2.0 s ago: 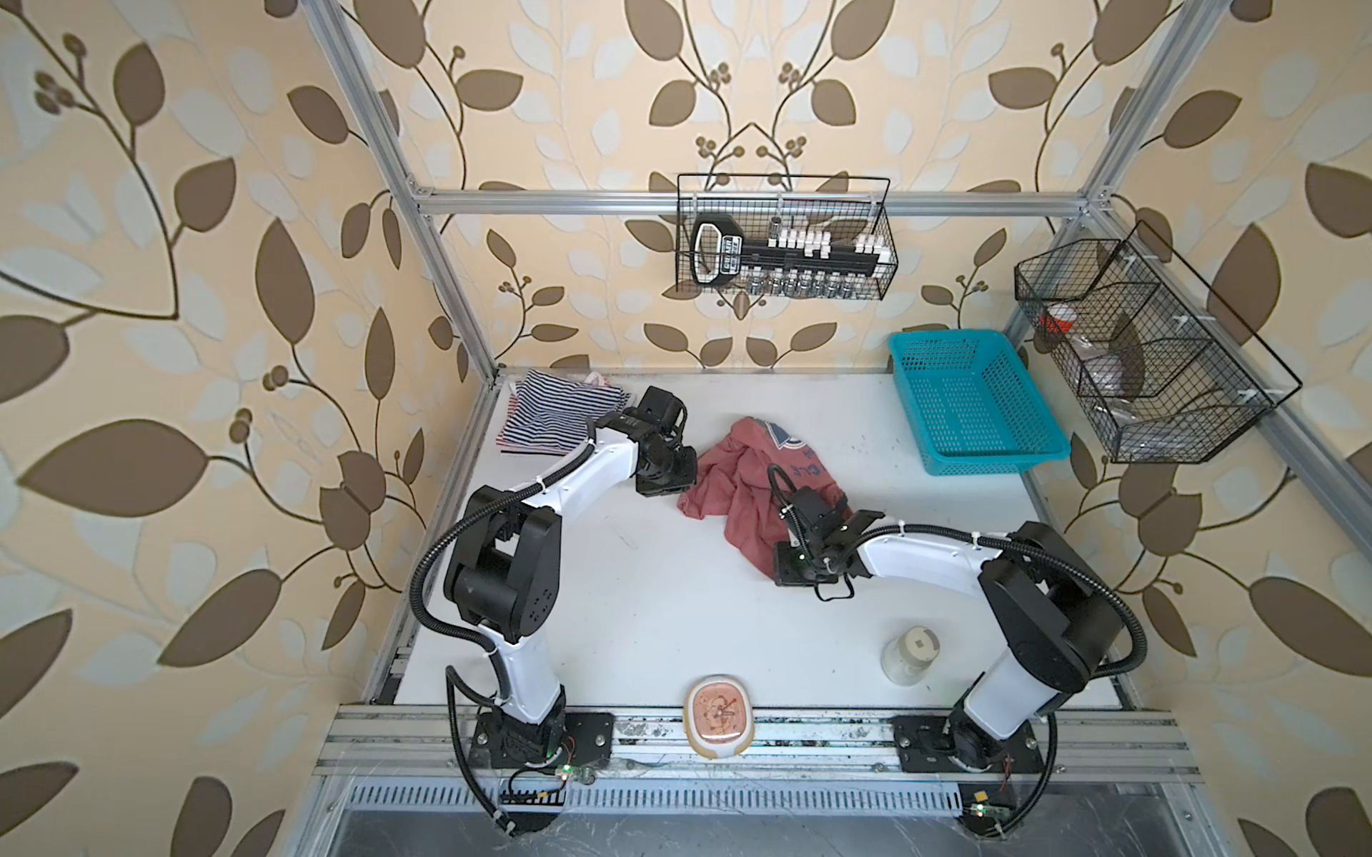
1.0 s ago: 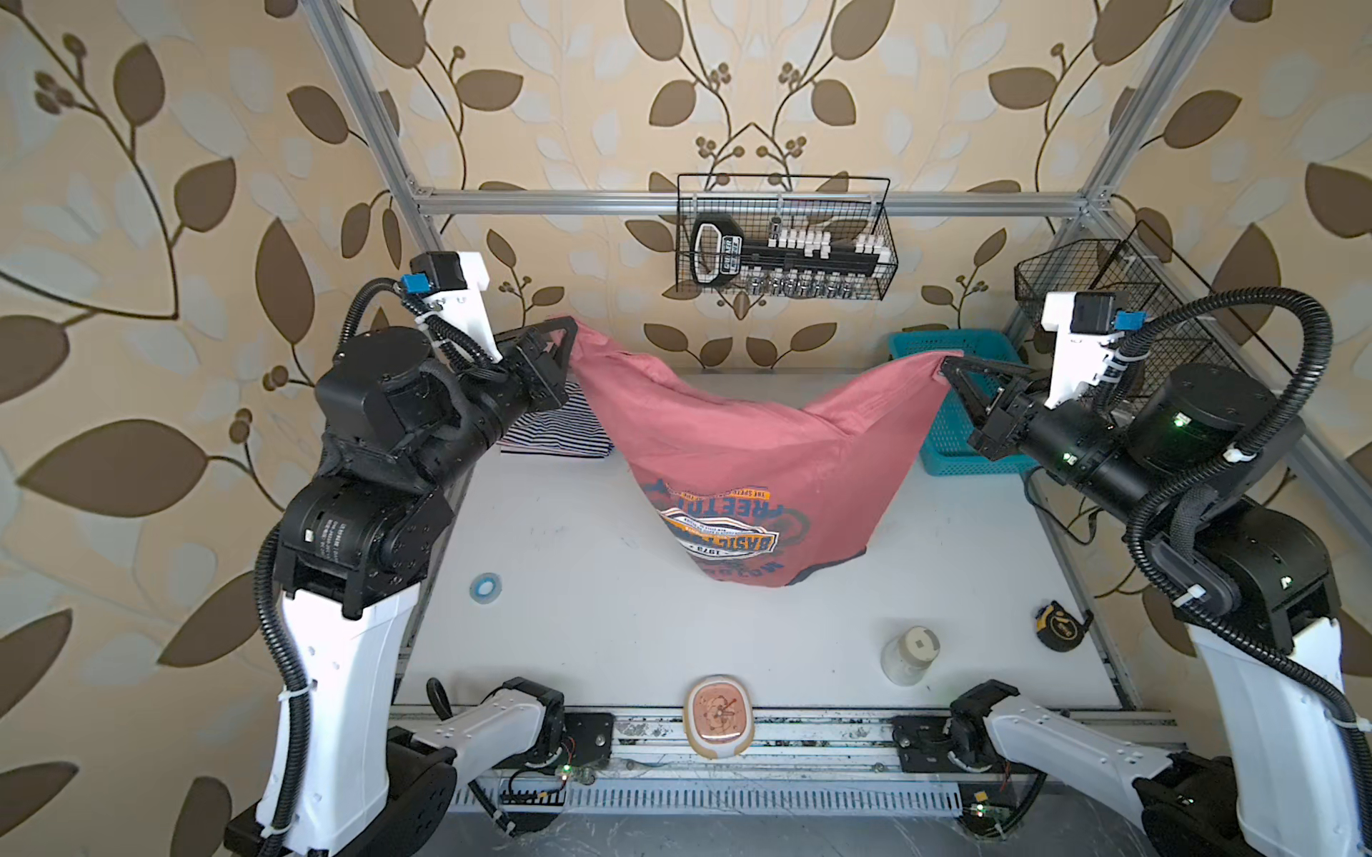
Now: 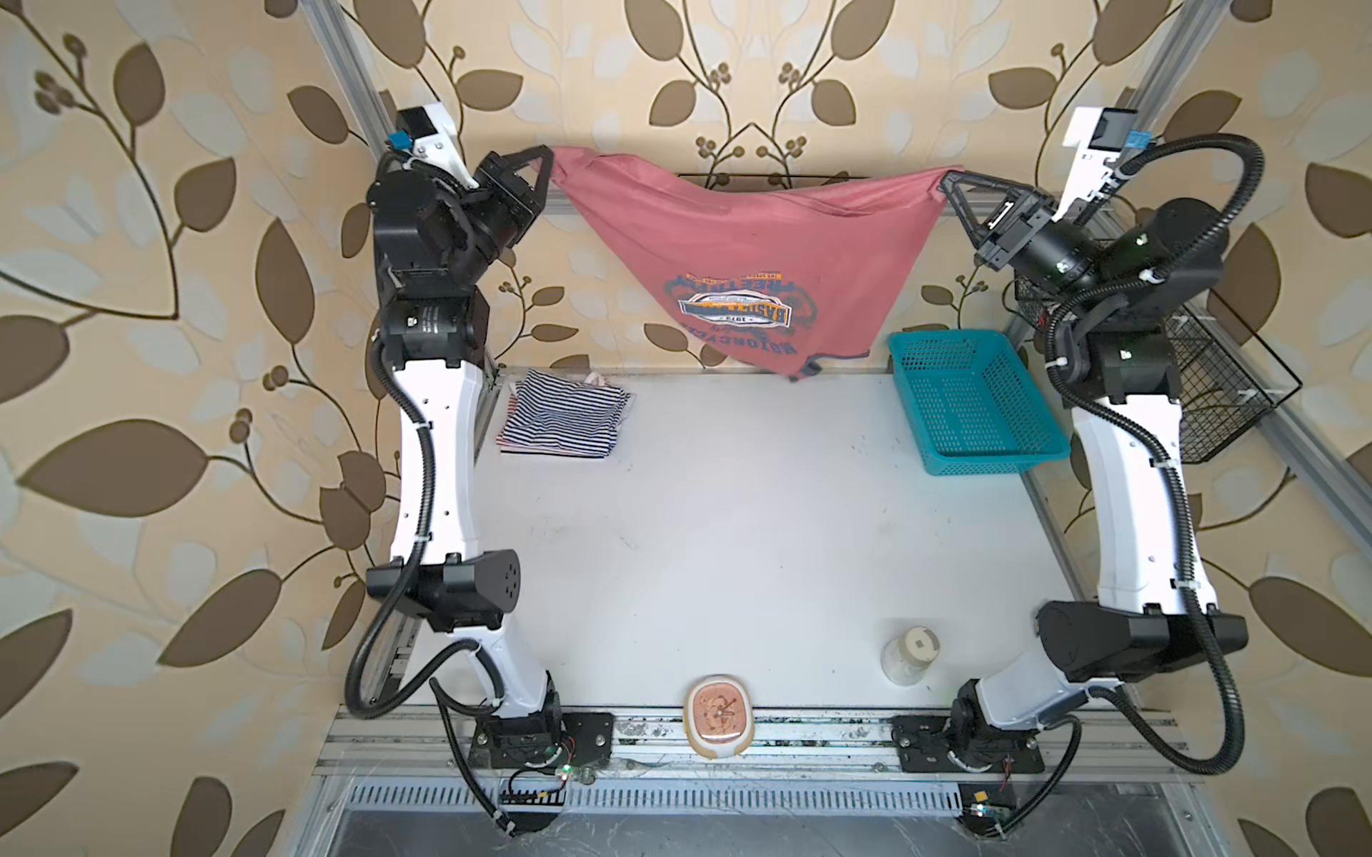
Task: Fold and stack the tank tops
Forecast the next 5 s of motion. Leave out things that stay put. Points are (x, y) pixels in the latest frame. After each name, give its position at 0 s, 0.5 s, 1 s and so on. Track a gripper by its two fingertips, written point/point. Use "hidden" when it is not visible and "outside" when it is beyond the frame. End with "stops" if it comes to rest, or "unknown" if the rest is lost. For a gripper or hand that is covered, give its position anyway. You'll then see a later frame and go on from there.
red tank top: (750, 253) (738, 415) (732, 483) (725, 497) (722, 506) (722, 506) (725, 503) (742, 508) (748, 512) (757, 527) (757, 529)
robot's left gripper: (545, 151)/(545, 151) (646, 421)/(646, 421) (629, 540)/(636, 537) (619, 553)/(637, 544) (687, 402)/(687, 402) (699, 439)/(700, 439) (675, 461)/(675, 460) (671, 498)/(671, 498) (685, 516)/(685, 516) (697, 539)/(698, 539) (708, 416)/(709, 416)
robot's right gripper: (948, 175)/(949, 175) (865, 429)/(865, 429) (873, 529)/(873, 529) (875, 522)/(891, 525) (833, 515)/(838, 515) (794, 505)/(797, 505) (813, 507)/(814, 507) (821, 477)/(822, 477) (810, 458)/(810, 458) (776, 426)/(776, 427) (816, 440)/(826, 442)

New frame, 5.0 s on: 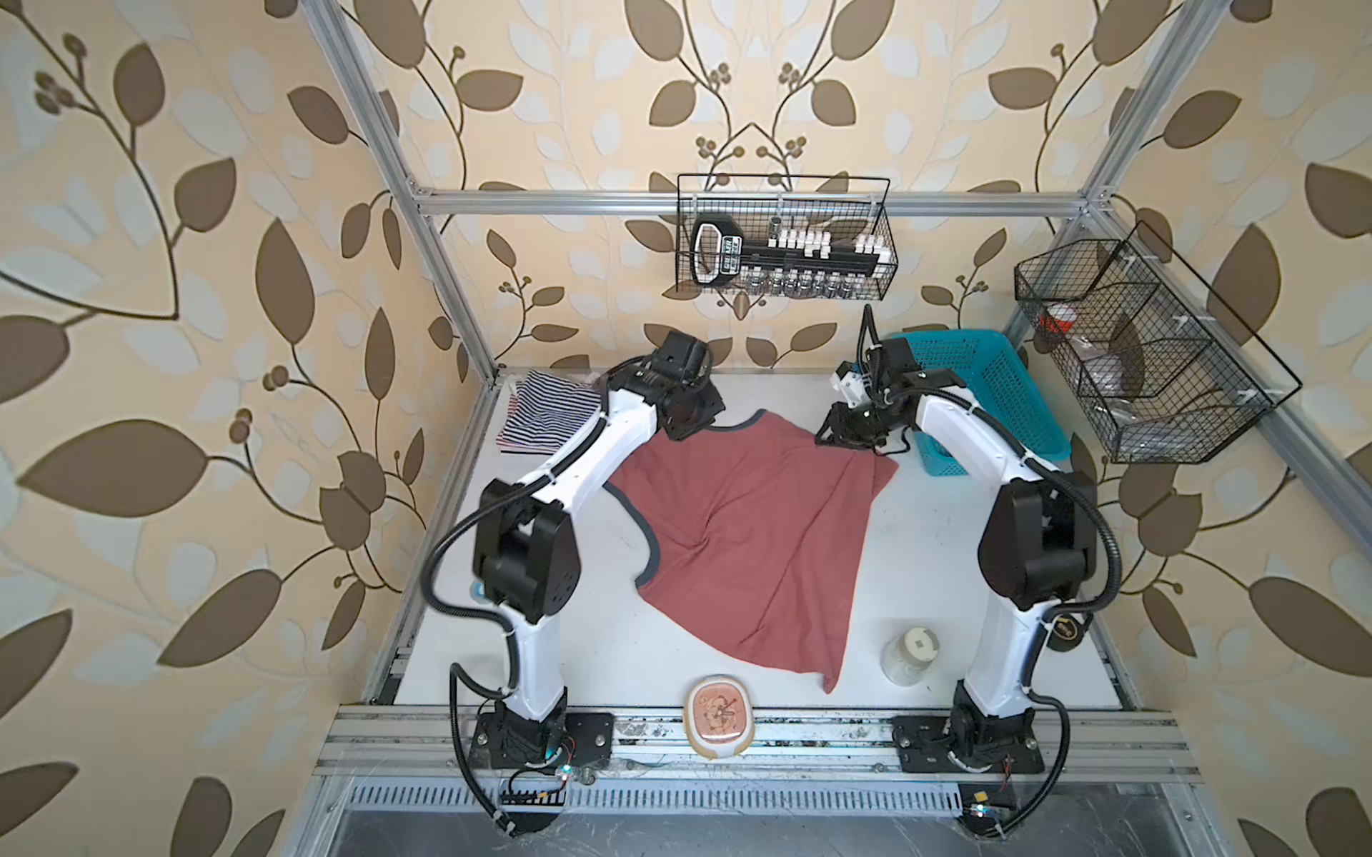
red tank top: (757, 529) (747, 531) (737, 533) (732, 533) (729, 533) (729, 533) (742, 531) stops
robot's left gripper: (708, 416)/(709, 416) (711, 455)/(711, 455) (681, 456)/(681, 455) (663, 460)/(663, 460) (662, 459)/(662, 459) (650, 455)/(651, 455) (631, 452)/(631, 452) (623, 466)/(624, 466) (669, 407)/(669, 406) (687, 446)/(687, 445) (687, 445)/(687, 445)
robot's right gripper: (816, 440)/(826, 442) (835, 505)/(847, 504) (847, 540)/(847, 540) (850, 532)/(851, 531) (829, 550)/(829, 550) (830, 554)/(830, 554) (872, 551)/(873, 551) (883, 520)/(884, 520) (845, 461)/(853, 462) (806, 439)/(812, 440) (801, 436)/(811, 438)

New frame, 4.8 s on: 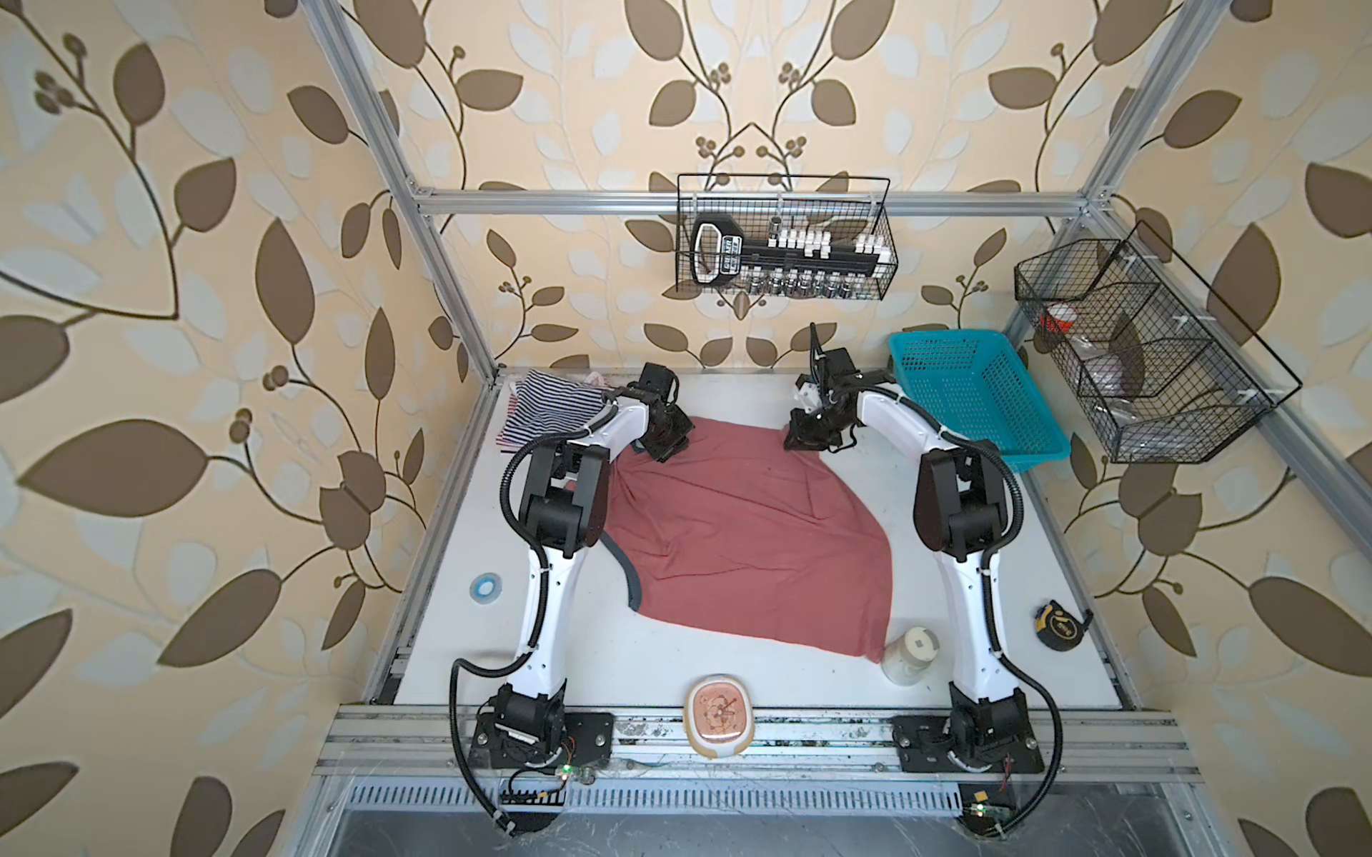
red tank top: (742, 533) (742, 533) (742, 533) (743, 529) (744, 525) (744, 524) (744, 520) (746, 510) (752, 502) stops
robot's left gripper: (687, 445)/(687, 445) (687, 445)/(687, 445) (686, 446)/(687, 445) (670, 445)/(670, 445) (660, 444)/(661, 443) (657, 438)/(657, 438) (667, 431)/(667, 431) (685, 412)/(685, 412) (688, 407)/(688, 406) (693, 410)/(698, 395) (685, 373)/(700, 351)
robot's right gripper: (787, 445)/(793, 445) (820, 423)/(832, 426) (809, 432)/(810, 432) (847, 409)/(848, 409) (853, 404)/(870, 407) (837, 429)/(837, 430) (827, 475)/(828, 475) (826, 463)/(827, 463) (848, 453)/(849, 454) (854, 452)/(855, 453) (868, 455)/(875, 457)

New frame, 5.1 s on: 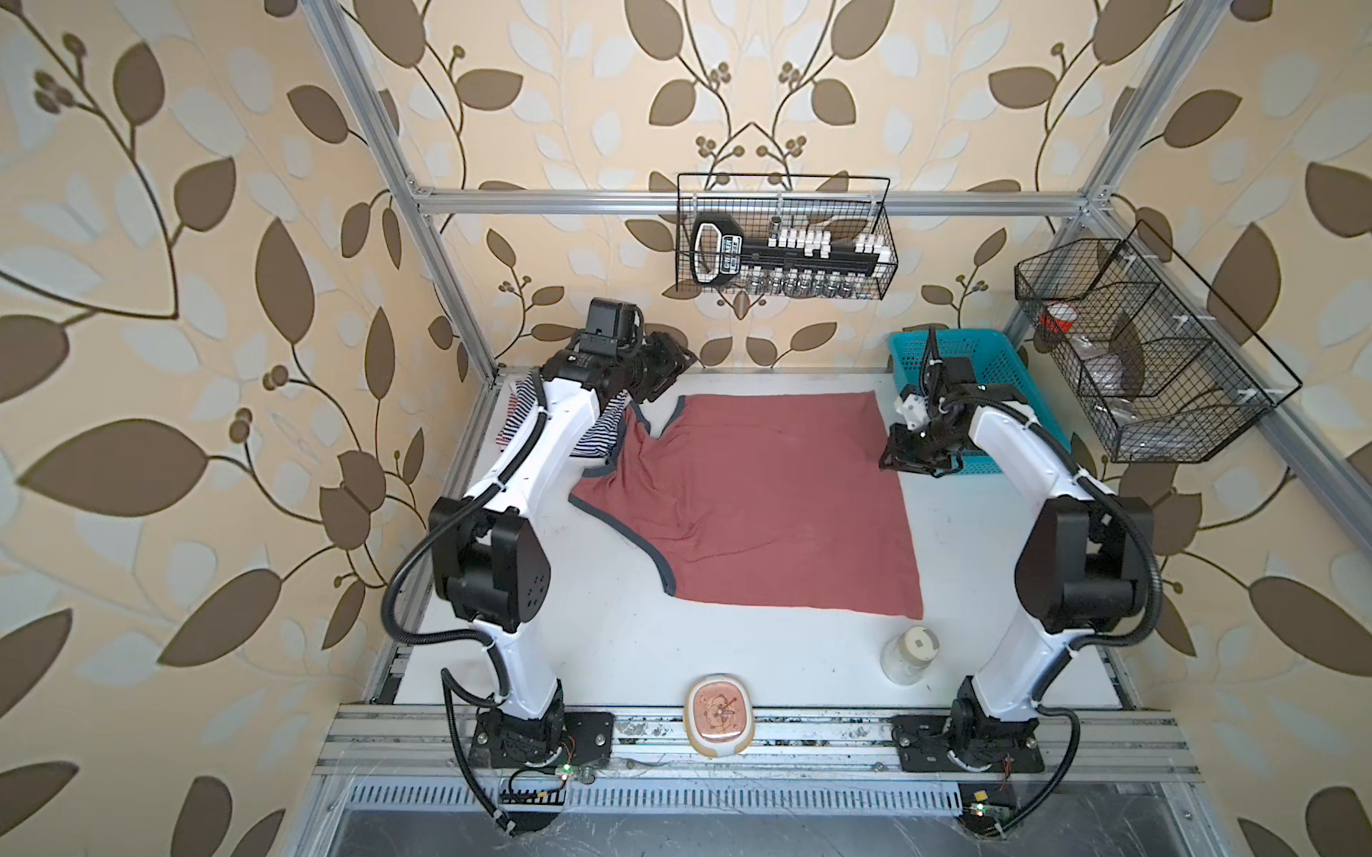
red tank top: (761, 499) (761, 499) (761, 499) (761, 499) (761, 499) (762, 500) (765, 499) (764, 486) (762, 476) stops
robot's left gripper: (675, 377)/(694, 358) (655, 560)/(682, 553) (650, 581)/(679, 574) (655, 583)/(684, 575) (659, 583)/(686, 574) (670, 584)/(679, 581) (673, 579)/(674, 579) (680, 543)/(681, 543) (682, 525)/(682, 525) (681, 510)/(682, 510) (683, 498)/(684, 498)
robot's right gripper: (881, 466)/(893, 468) (915, 563)/(932, 566) (917, 610)/(934, 615) (914, 613)/(930, 617) (917, 621)/(927, 624) (922, 624)/(922, 624) (931, 595)/(931, 596) (936, 574)/(937, 574) (925, 527)/(926, 527) (911, 502)/(912, 502) (907, 484)/(908, 484)

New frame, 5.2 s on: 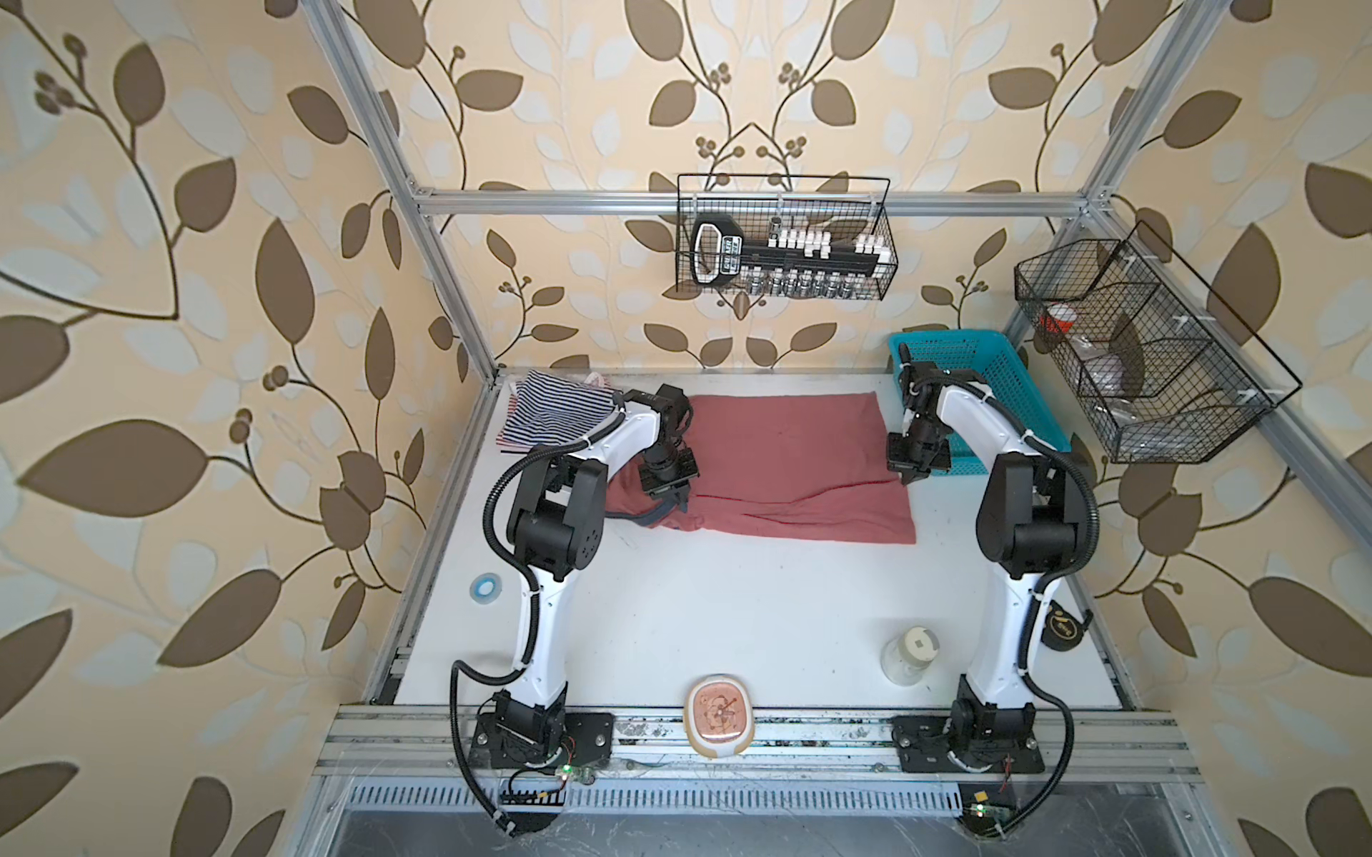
red tank top: (757, 467) (752, 467) (750, 467) (752, 467) (755, 472) (759, 480) (761, 491) stops
robot's left gripper: (680, 500)/(685, 498) (667, 484)/(682, 475) (648, 472)/(663, 464) (665, 521)/(677, 517) (659, 526)/(671, 523) (645, 558)/(658, 555) (639, 588)/(654, 583) (639, 560)/(658, 554) (673, 446)/(697, 439) (663, 438)/(686, 428) (672, 424)/(691, 414)
robot's right gripper: (904, 481)/(905, 481) (890, 471)/(897, 472) (890, 471)/(896, 473) (871, 516)/(872, 516) (870, 529)/(870, 529) (883, 549)/(888, 550) (884, 555)/(889, 556) (889, 556)/(895, 557) (874, 428)/(885, 431) (866, 415)/(880, 419) (868, 404)/(884, 409)

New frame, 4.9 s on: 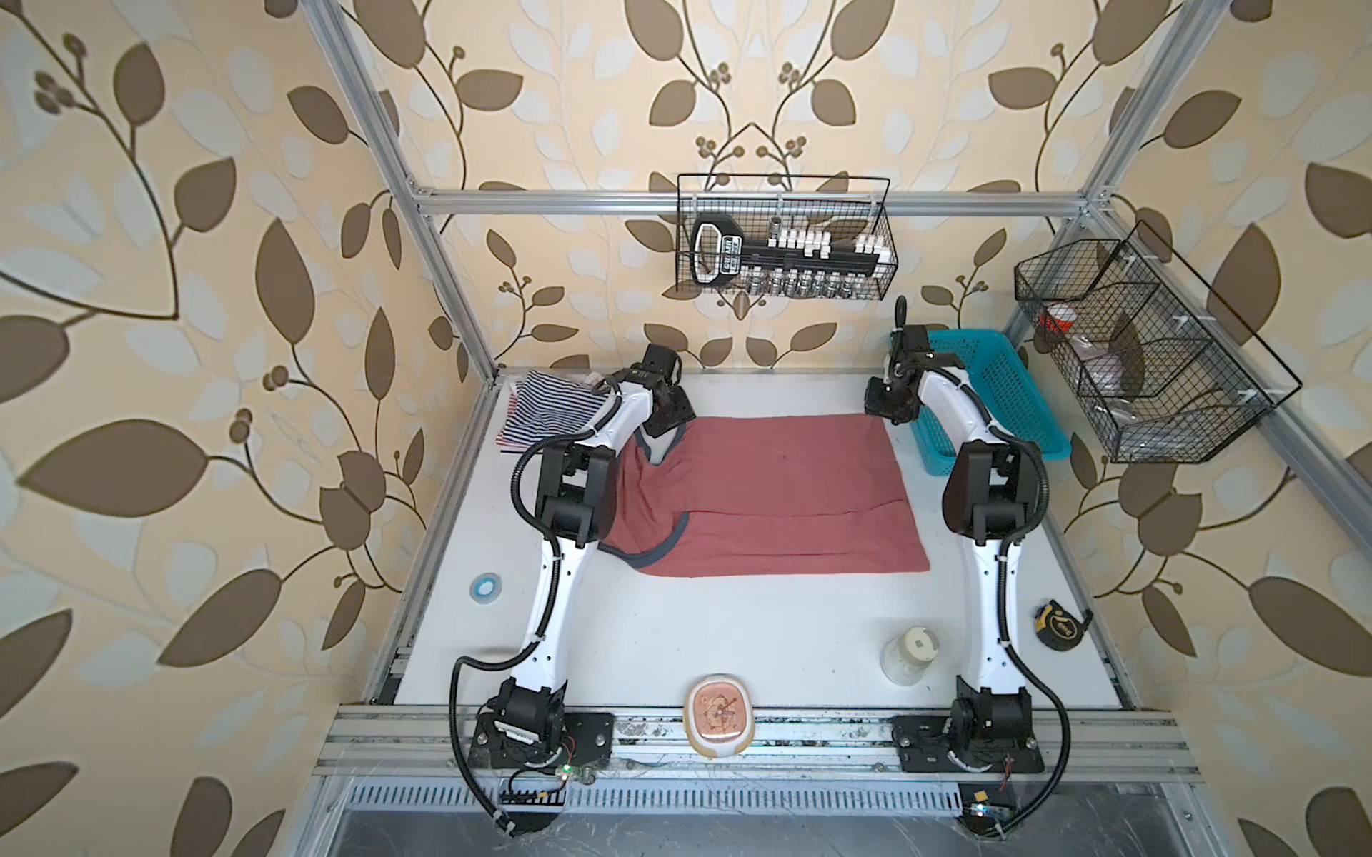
robot's right gripper: (868, 408)/(884, 413) (867, 415)/(885, 420) (870, 421)/(890, 425) (868, 413)/(884, 418) (866, 409)/(882, 413) (874, 412)/(874, 412) (880, 420)/(880, 420) (892, 413)/(892, 414) (883, 421)/(884, 422) (865, 436)/(866, 436) (855, 447)/(856, 447)

